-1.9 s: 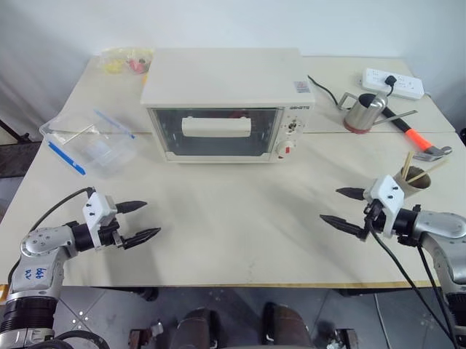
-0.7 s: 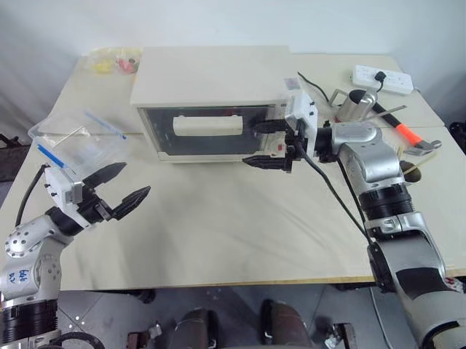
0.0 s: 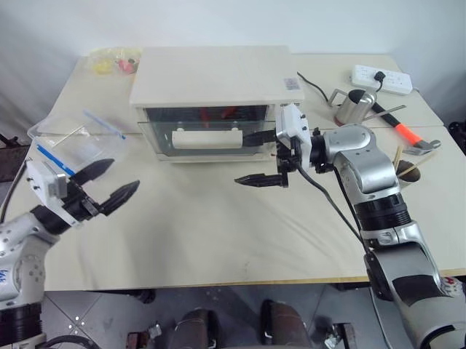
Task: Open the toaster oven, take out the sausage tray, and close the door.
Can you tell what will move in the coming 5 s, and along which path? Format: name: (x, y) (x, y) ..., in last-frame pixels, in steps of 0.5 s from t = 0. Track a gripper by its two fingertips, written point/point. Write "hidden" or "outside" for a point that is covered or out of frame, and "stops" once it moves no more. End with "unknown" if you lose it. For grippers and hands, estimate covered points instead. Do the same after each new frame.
glass oven door with white handle: (207, 140) (208, 151) (210, 157) (212, 169) (212, 181) (210, 188) stops
metal baking tray: (208, 116) (208, 116) (210, 116) (210, 116) (210, 116) (208, 116) (204, 116) (204, 121) (203, 127) (204, 135) (208, 143)
red sausage: (205, 116) (205, 116) (206, 116) (207, 116) (207, 116) (204, 116) (201, 116) (200, 120) (199, 126) (198, 134) (201, 142)
red sausage: (230, 111) (230, 111) (232, 111) (232, 111) (232, 111) (229, 111) (226, 111) (227, 114) (228, 118) (230, 126) (234, 133)
left gripper: (114, 160)/(140, 181) (112, 122)/(121, 132) (145, 137)/(149, 143) (163, 150)/(165, 154) (167, 157)/(170, 162) (159, 157)/(172, 167) (133, 155)/(162, 166) (133, 147)/(164, 160) (139, 138)/(169, 153) (141, 137)/(170, 154) (132, 149)/(159, 169)
right gripper: (240, 140)/(234, 180) (239, 156)/(232, 197) (261, 176)/(257, 211) (271, 180)/(269, 212) (244, 148)/(239, 178) (221, 128)/(219, 149) (221, 125)/(220, 138) (221, 130)/(222, 139) (222, 136)/(223, 143) (223, 146)/(224, 150) (226, 154)/(228, 158)

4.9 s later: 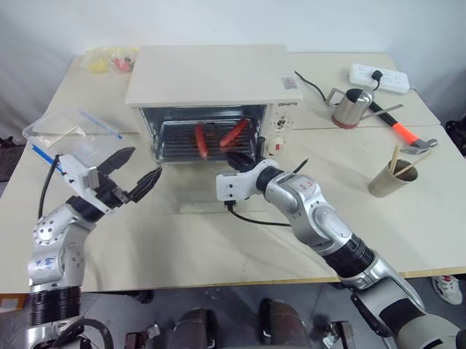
metal baking tray: (208, 142) (210, 147) (206, 146) (199, 147) (197, 158) (195, 169) (195, 178) (198, 185) (199, 200) (188, 206) (150, 208)
red sausage: (201, 141) (203, 147) (200, 148) (194, 150) (193, 161) (192, 172) (193, 182) (195, 188) (197, 201) (187, 208) (153, 210)
red sausage: (234, 132) (237, 138) (239, 138) (238, 139) (236, 145) (235, 151) (234, 159) (236, 166) (231, 179) (223, 187) (176, 181)
left gripper: (135, 148)/(162, 167) (120, 156)/(146, 177) (123, 160)/(148, 181) (126, 169)/(149, 189) (131, 175)/(142, 191) (135, 181)/(135, 194) (151, 186)/(146, 200) (164, 195)/(161, 200) (167, 207)/(165, 212) (159, 218)/(158, 223) (129, 229)/(130, 234)
right gripper: (226, 153)/(227, 157) (229, 159)/(230, 164) (228, 160)/(230, 165) (226, 163)/(228, 167) (227, 170)/(229, 174) (228, 177)/(230, 181) (229, 184)/(230, 189) (230, 190)/(232, 195) (228, 198)/(232, 215) (240, 191)/(244, 228) (268, 190)/(272, 228)

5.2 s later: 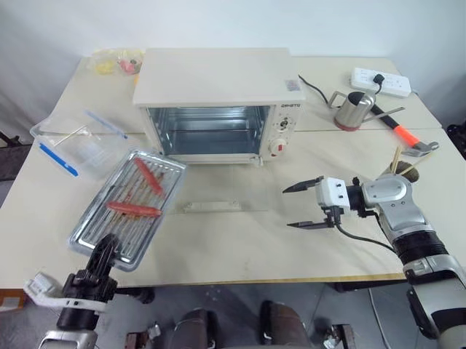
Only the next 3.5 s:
glass oven door with white handle: (213, 188) (214, 188) (212, 159) (209, 132) (213, 132) (211, 132) (213, 132) (216, 132)
metal baking tray: (129, 209) (95, 226) (77, 242) (79, 252) (122, 234) (160, 222) (195, 215) (229, 207)
red sausage: (133, 209) (100, 228) (83, 244) (86, 252) (127, 233) (163, 222) (194, 217) (225, 211)
red sausage: (148, 175) (108, 191) (88, 206) (91, 217) (143, 200) (185, 199) (219, 205) (253, 211)
left gripper: (112, 234)/(115, 238) (82, 260)/(85, 264) (66, 276)/(69, 281) (69, 284)/(72, 288) (103, 258)/(105, 262) (136, 236)/(137, 241) (169, 219)/(167, 224) (201, 202)/(198, 207)
right gripper: (282, 192)/(287, 225) (276, 208)/(277, 212) (264, 184)/(265, 187) (256, 154)/(258, 158) (267, 159)/(268, 166) (289, 169)/(291, 188) (310, 167)/(312, 194) (331, 165)/(333, 201)

